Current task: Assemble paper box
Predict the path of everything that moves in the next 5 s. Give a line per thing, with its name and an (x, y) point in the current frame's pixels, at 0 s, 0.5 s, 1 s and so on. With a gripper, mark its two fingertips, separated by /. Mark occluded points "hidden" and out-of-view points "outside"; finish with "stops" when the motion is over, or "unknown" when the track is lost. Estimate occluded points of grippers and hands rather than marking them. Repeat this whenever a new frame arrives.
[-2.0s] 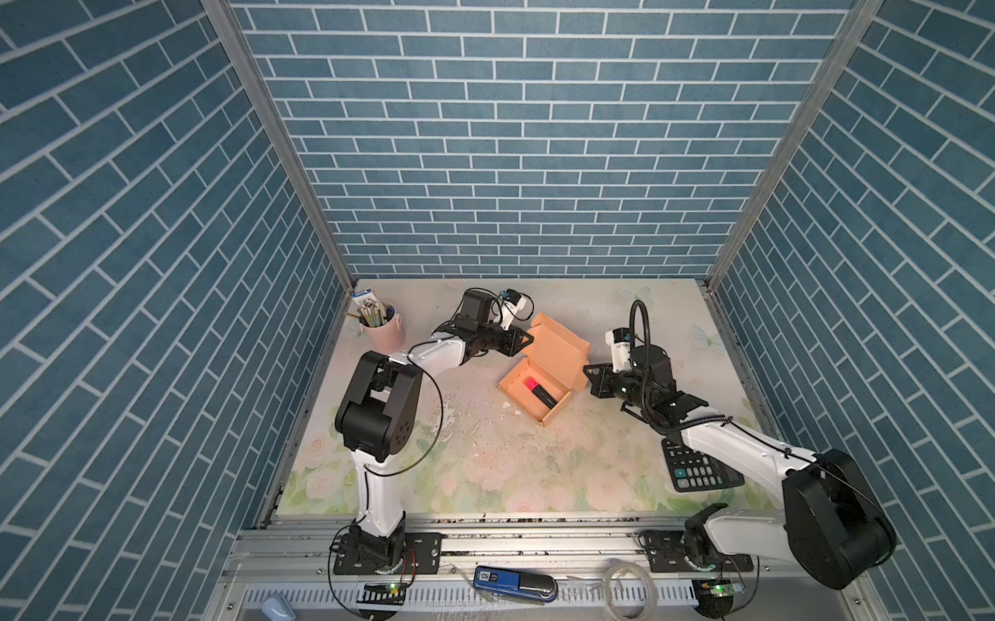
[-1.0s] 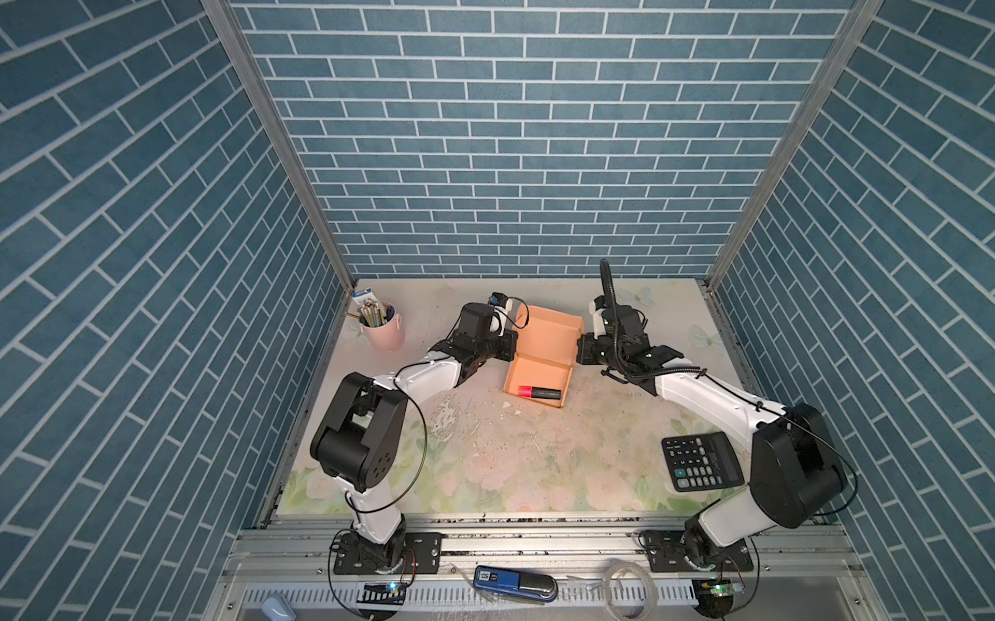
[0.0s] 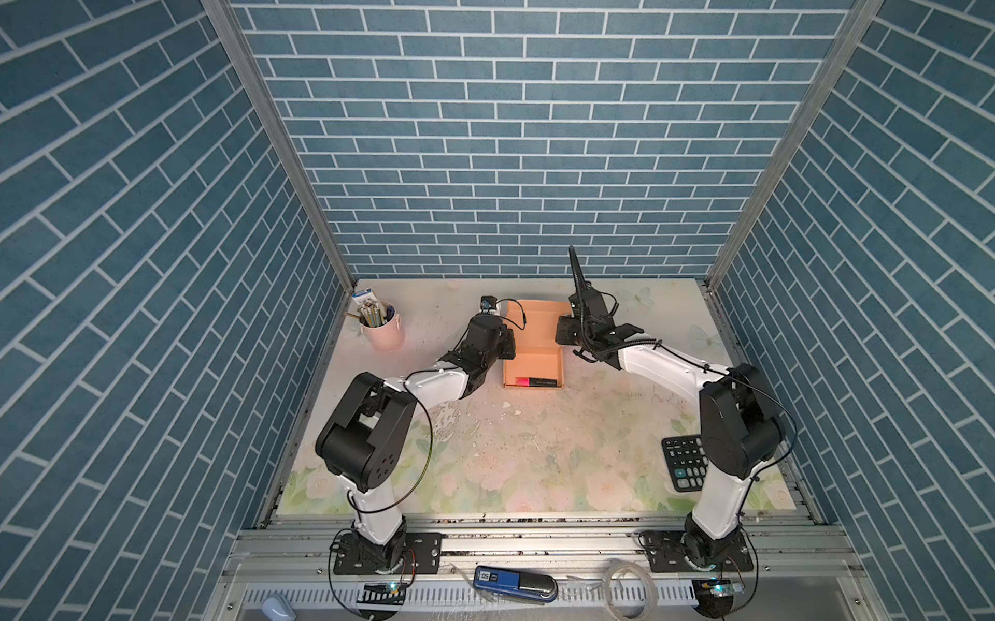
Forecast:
pink and black highlighter: (536, 382) (536, 379) (520, 368) (519, 373) (518, 374) (518, 374) (518, 374) (522, 375) (531, 378) (536, 381) (536, 387)
robot's left gripper: (503, 331)/(505, 331) (500, 332)/(504, 331) (482, 332)/(501, 331) (499, 315)/(515, 318) (495, 318)/(509, 322) (491, 309)/(504, 313) (496, 315)/(505, 317) (504, 316)/(506, 317) (505, 323)/(505, 323) (500, 331)/(500, 331) (503, 339)/(503, 339)

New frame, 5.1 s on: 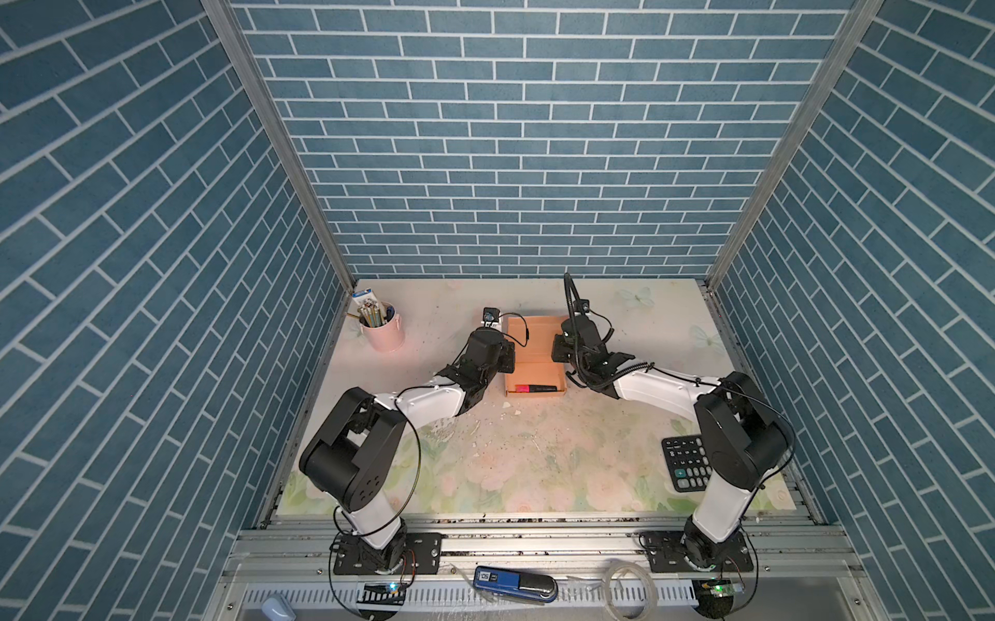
orange paper box: (535, 356) (539, 363) (546, 374) (552, 386) (554, 394) (554, 398) (555, 395) (551, 388) (541, 377) (539, 379) (534, 387)
pink and black highlighter: (536, 388) (538, 395) (545, 402) (552, 411) (555, 417) (557, 420) (556, 419) (552, 415) (539, 403) (539, 401) (536, 409)
robot's left gripper: (503, 341)/(503, 341) (506, 352)/(506, 352) (513, 363)/(513, 363) (521, 375)/(521, 375) (523, 383)/(524, 383) (526, 391)/(527, 391) (529, 388)/(531, 389) (526, 382)/(529, 382) (514, 362)/(517, 363) (524, 379)/(527, 379) (514, 389)/(522, 390)
robot's right gripper: (565, 335)/(566, 335) (568, 344)/(568, 344) (575, 354)/(575, 354) (581, 366)/(581, 366) (583, 377)/(583, 377) (582, 382)/(582, 382) (581, 376)/(581, 376) (576, 374)/(576, 374) (562, 360)/(562, 360) (558, 365)/(558, 365) (559, 372)/(559, 372)

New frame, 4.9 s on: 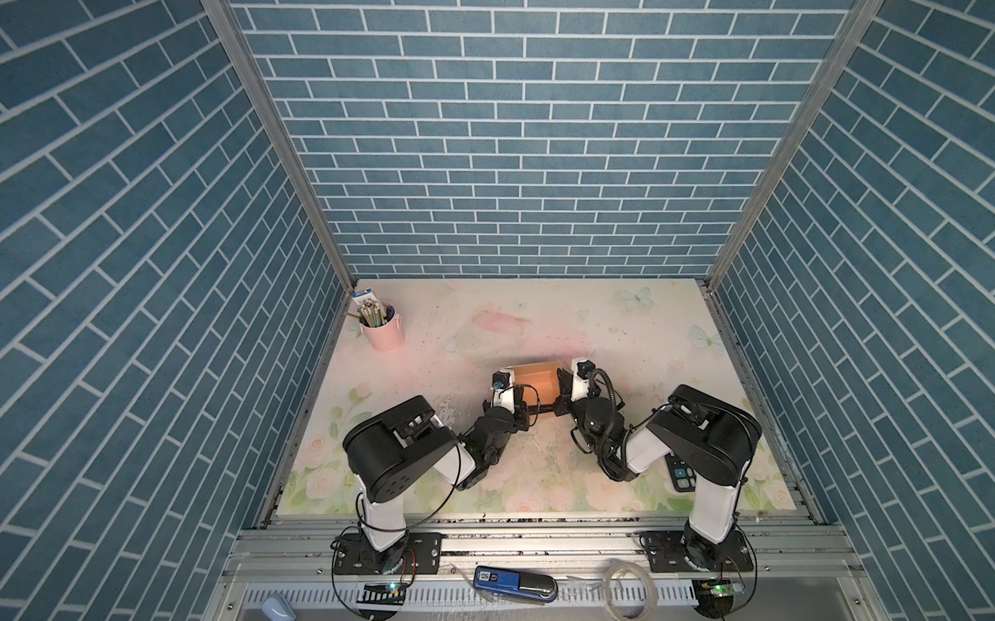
robot's left gripper: (519, 388)/(523, 388) (498, 401)/(508, 403) (472, 404)/(479, 404) (487, 390)/(493, 390) (499, 393)/(505, 394) (496, 402)/(502, 403) (491, 406)/(497, 407) (494, 406)/(499, 407) stops

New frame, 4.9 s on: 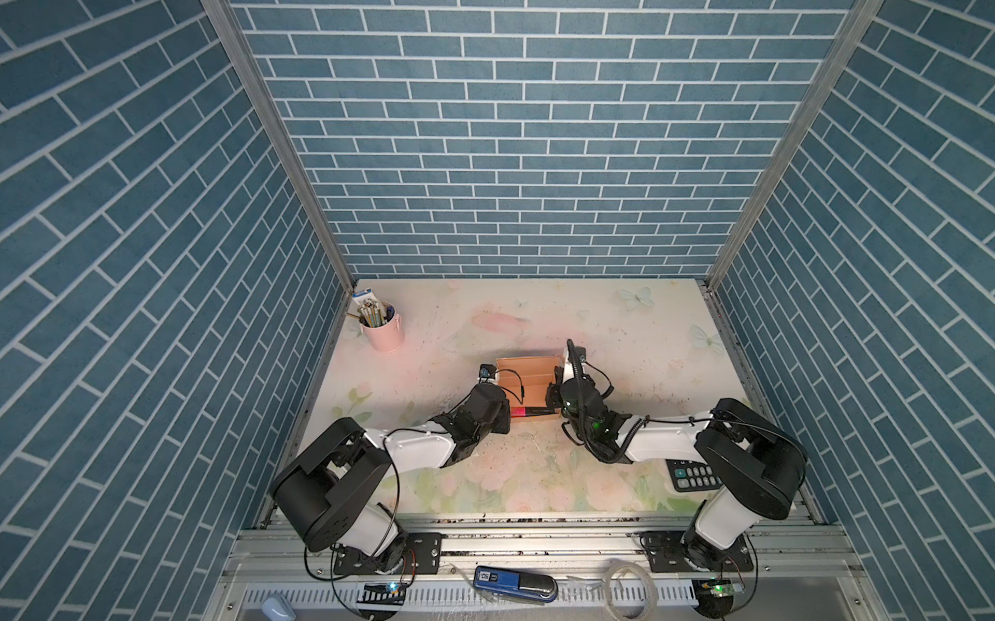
orange paper box: (529, 387) (529, 393) (527, 399) (527, 403) stops
robot's left gripper: (499, 405)/(505, 406) (500, 406)/(505, 406) (500, 406)/(506, 406) (478, 403)/(484, 403) (476, 400)/(482, 400) (495, 392)/(500, 393) (486, 392)/(491, 392) (462, 407)/(468, 406) (478, 401)/(484, 401) (498, 391)/(504, 392) (469, 390)/(481, 391)
robot's right gripper: (556, 370)/(556, 370) (558, 378)/(558, 378) (560, 389)/(560, 389) stops

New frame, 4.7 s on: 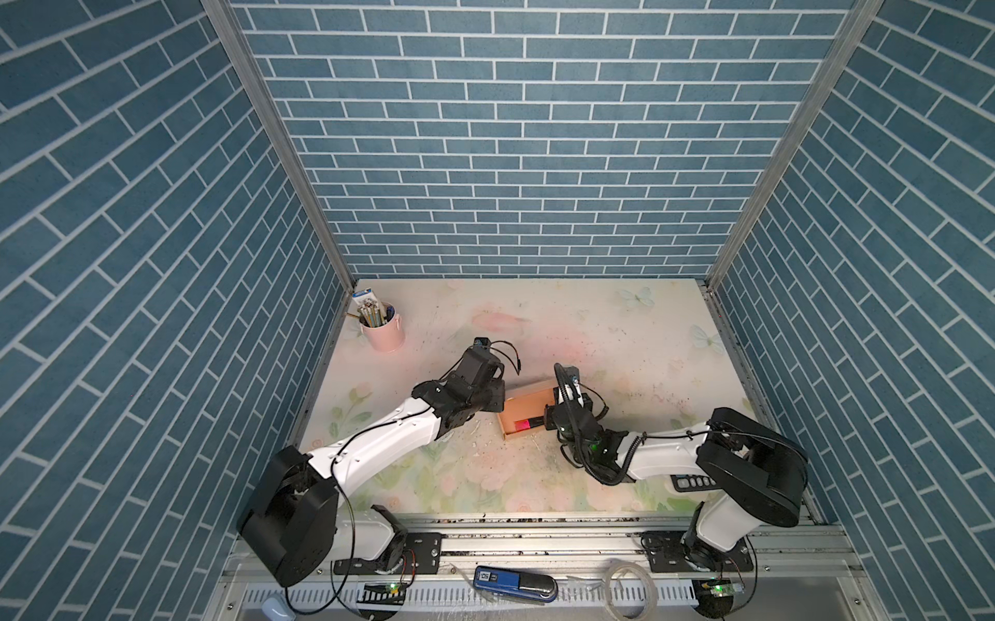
robot's left gripper: (491, 388)/(498, 388) (466, 395)/(482, 399) (477, 396)/(493, 402) (488, 392)/(494, 394) (495, 390)/(498, 390) (498, 394)/(500, 394) (499, 394)/(502, 394) (503, 398)/(506, 398) (496, 411)/(501, 411) (478, 417)/(487, 417) (471, 392)/(481, 390)

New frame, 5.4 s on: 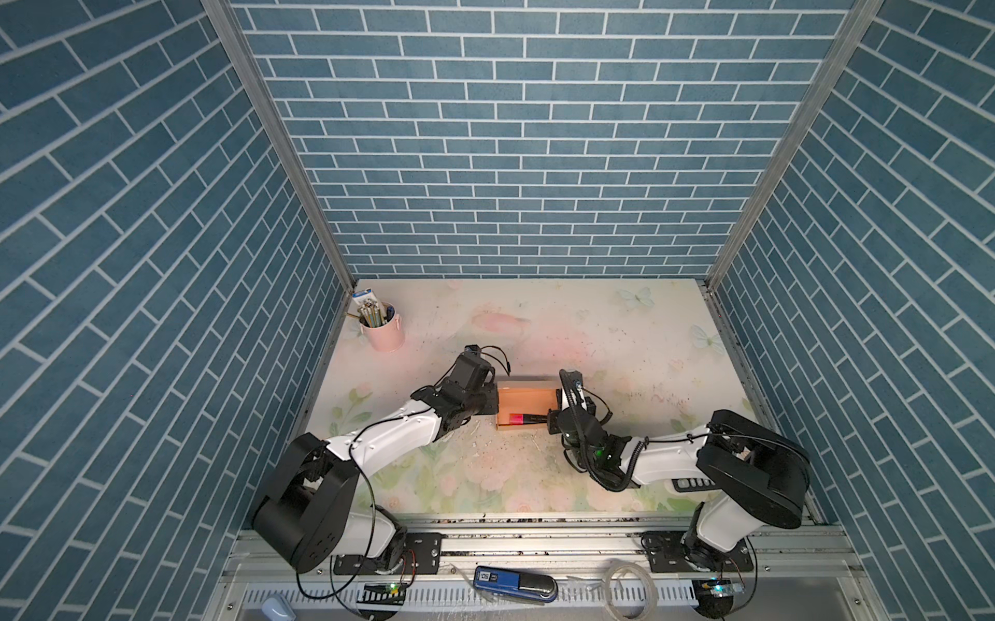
orange paper box: (529, 402) (529, 403) (529, 404) (522, 409) (516, 414) (512, 419) (511, 423) (509, 427) stops
pink and black highlighter: (532, 418) (533, 418) (533, 419) (526, 423) (520, 427) (516, 432) (517, 436) stops
robot's left gripper: (487, 395)/(495, 394) (492, 404)/(501, 403) (466, 404)/(474, 403) (482, 376)/(491, 375) (497, 386)/(505, 386) (506, 394)/(514, 395) (507, 395)/(515, 396) (489, 365)/(502, 365) (457, 399)/(470, 398) (466, 421)/(479, 419) (468, 420)/(480, 418)
robot's right gripper: (557, 391)/(558, 391) (559, 394)/(559, 394) (558, 399)/(558, 399) (551, 408)/(551, 408) (532, 412)/(534, 411) (536, 428)/(546, 420) (543, 438)/(556, 428) (543, 439)/(554, 430) (525, 420)/(535, 414) (522, 424)/(538, 414) (526, 433)/(542, 421)

